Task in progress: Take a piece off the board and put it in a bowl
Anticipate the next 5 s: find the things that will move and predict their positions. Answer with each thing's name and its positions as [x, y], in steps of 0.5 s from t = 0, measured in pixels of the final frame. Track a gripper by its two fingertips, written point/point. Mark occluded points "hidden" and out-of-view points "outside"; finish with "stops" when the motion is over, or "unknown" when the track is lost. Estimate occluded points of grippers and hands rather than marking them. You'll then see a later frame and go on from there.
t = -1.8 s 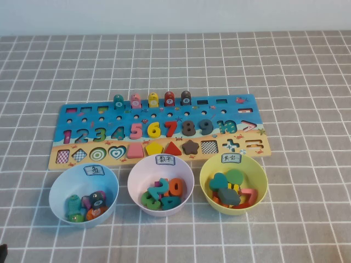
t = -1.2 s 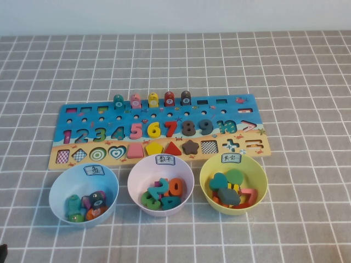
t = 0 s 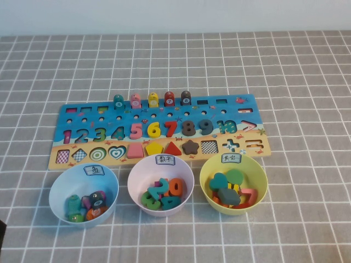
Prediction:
robot's left gripper: outside outside [37, 138]/[37, 138] [84, 88]/[84, 88] [105, 76]/[106, 76] [116, 78]/[116, 78] [102, 78]/[120, 79] [103, 88]/[121, 88] [105, 94]/[123, 94] [106, 96]/[124, 96] [108, 99]/[125, 99]

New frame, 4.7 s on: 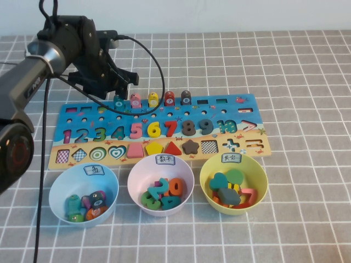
teal fish peg: [118, 101] [118, 101] [118, 101] [118, 101] [118, 101] [118, 101] [118, 101] [117, 98] [106, 99] [84, 115] hidden
robot's left gripper: [107, 96]/[124, 96] [109, 100]/[125, 100] [114, 100]/[124, 100] [115, 101]/[125, 101] [115, 99]/[125, 99] [114, 101]/[124, 102] [115, 101]/[123, 101] [114, 97]/[122, 97] [99, 84]/[108, 84] [78, 104]/[89, 107] [60, 175]/[72, 178]

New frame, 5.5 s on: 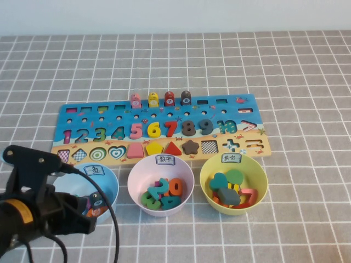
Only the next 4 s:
robot's left gripper: [68, 200]/[79, 203] [78, 204]/[89, 207] [78, 202]/[90, 205] [69, 197]/[91, 203] [23, 169]/[24, 170] outside outside outside outside

